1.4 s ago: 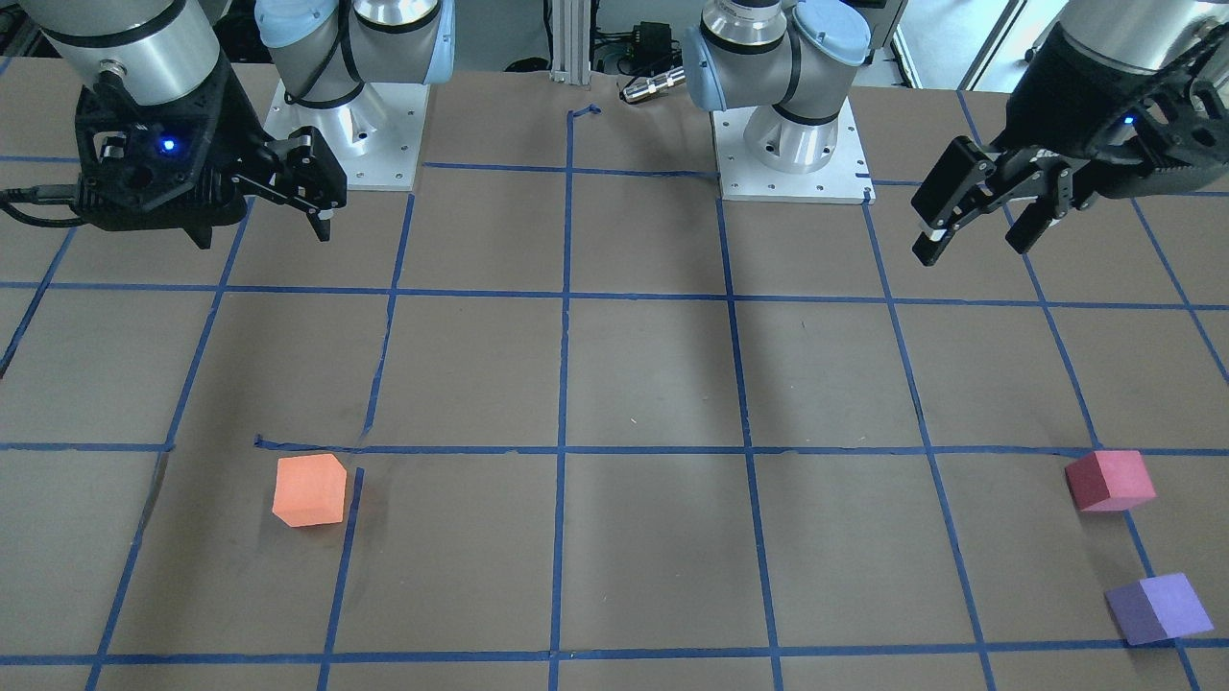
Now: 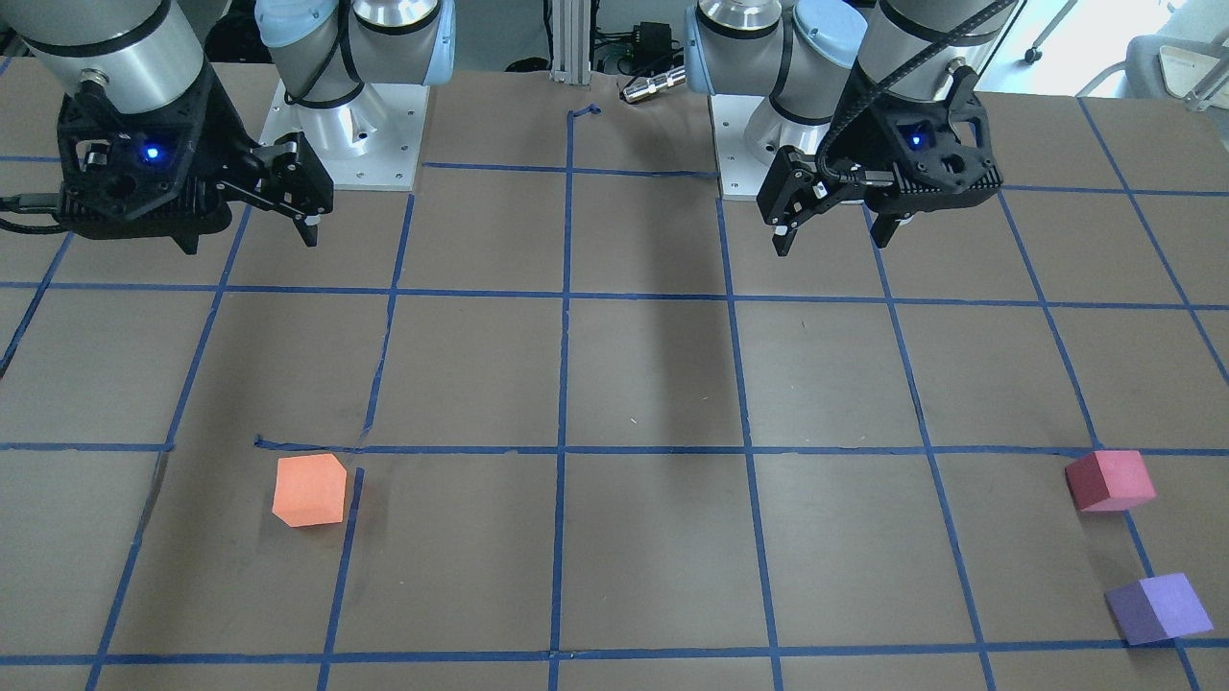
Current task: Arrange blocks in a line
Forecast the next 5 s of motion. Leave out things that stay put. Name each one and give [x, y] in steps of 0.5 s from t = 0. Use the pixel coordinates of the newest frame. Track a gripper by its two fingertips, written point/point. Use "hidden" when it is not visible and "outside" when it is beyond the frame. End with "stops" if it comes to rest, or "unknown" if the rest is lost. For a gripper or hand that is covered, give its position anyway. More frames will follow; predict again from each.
orange block: [309, 489] [309, 489] [309, 489] [309, 489] [309, 489] [323, 491] [371, 496] [507, 508] [561, 501] [586, 489] [584, 482]
robot's right gripper: [309, 241]/[198, 248] [295, 320]/[187, 324] [319, 447]/[227, 452] [344, 484]/[263, 494] [347, 498]/[270, 510] [327, 506]/[279, 513] [384, 512]/[338, 514] [532, 526]/[489, 523] [599, 508]/[559, 504] [604, 494]/[565, 491] [610, 492]/[558, 493]

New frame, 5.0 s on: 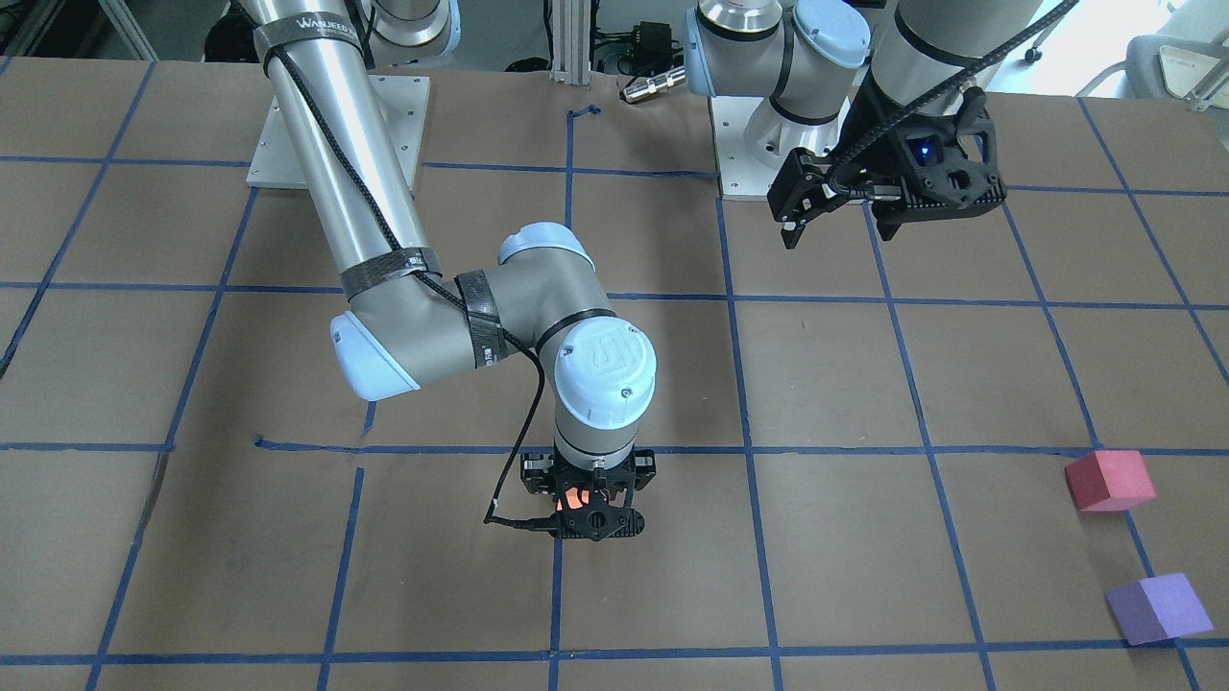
orange block: [584, 482] [584, 482] [584, 482] [584, 482] [584, 482] [584, 482] [584, 482] [584, 482] [603, 491] [663, 509] [890, 530]
robot's left gripper: [877, 235]/[790, 243] [877, 235]/[791, 244] [874, 247]/[789, 255] [869, 297]/[781, 305] [760, 363]/[674, 371] [672, 400]/[593, 406] [635, 445]/[560, 450] [617, 466]/[546, 469] [610, 479]/[563, 482] [674, 502]/[634, 509] [901, 519]/[861, 535]
robot's right gripper: [610, 492]/[558, 493] [610, 496]/[531, 501] [460, 473]/[367, 475] [340, 325]/[230, 330] [328, 259]/[221, 262] [326, 250]/[219, 252] stops

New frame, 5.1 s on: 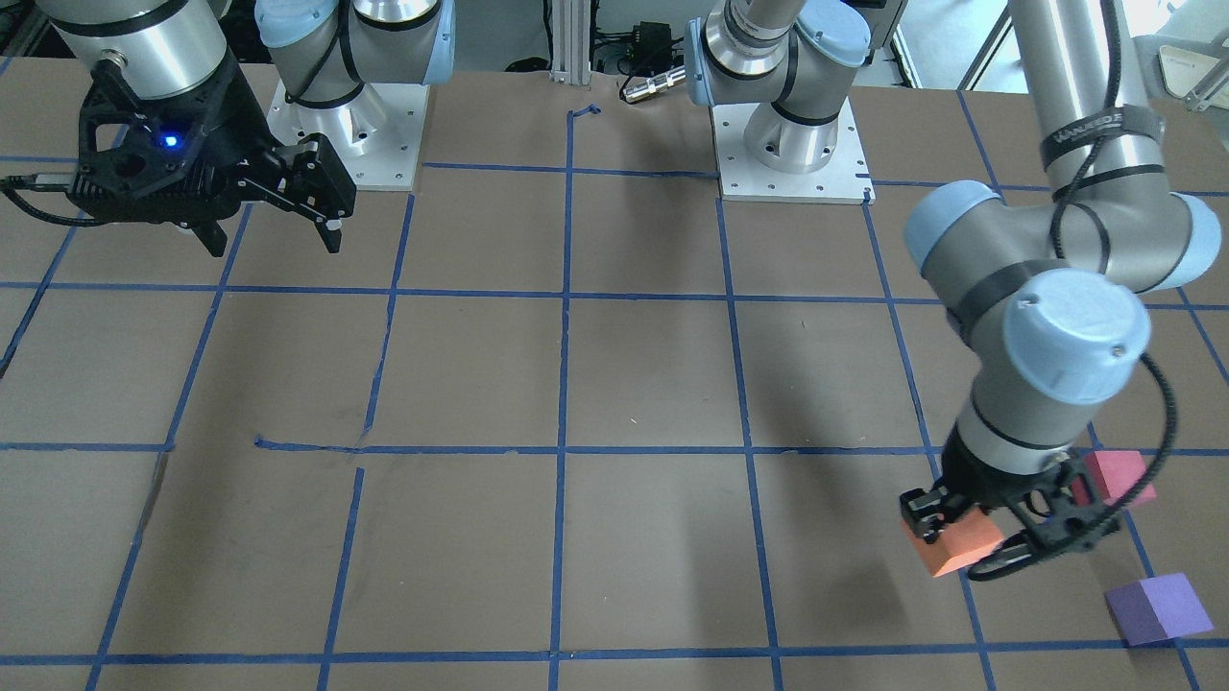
orange block: [952, 536] [1039, 534] [1125, 532] [1161, 533] [1147, 535] [1141, 538] [1141, 542] stops
robot's left gripper: [960, 517]/[921, 533] [1126, 511]/[1089, 523] [1178, 511]/[1144, 523] [1177, 524]/[1142, 532] [1164, 524]/[1128, 532] [1146, 533]/[1112, 540] [1144, 541]/[1109, 546] [1158, 539]/[1123, 544] [1154, 540]/[1119, 545] [1145, 541]/[1110, 545] [1195, 529]/[1126, 538]

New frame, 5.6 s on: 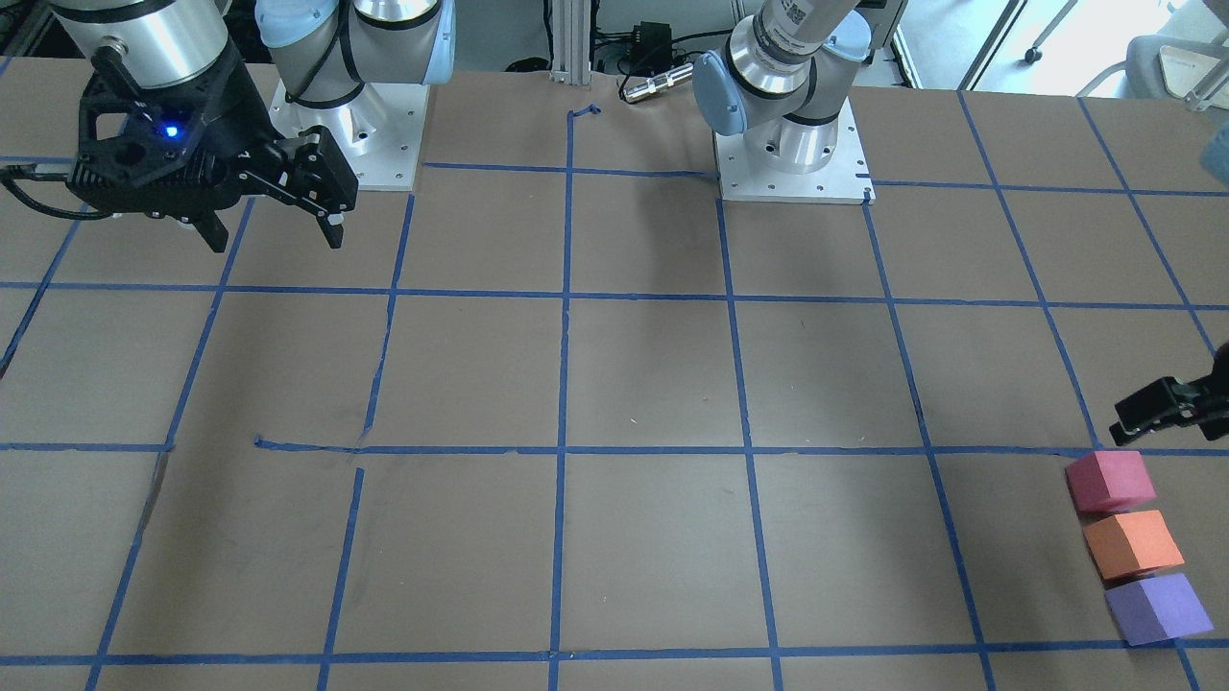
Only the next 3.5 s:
robot's left gripper: [1198, 437]/[1117, 443] [1068, 336]/[978, 351] [878, 278]/[784, 284] [863, 249]/[770, 254] [868, 239]/[775, 243] stops

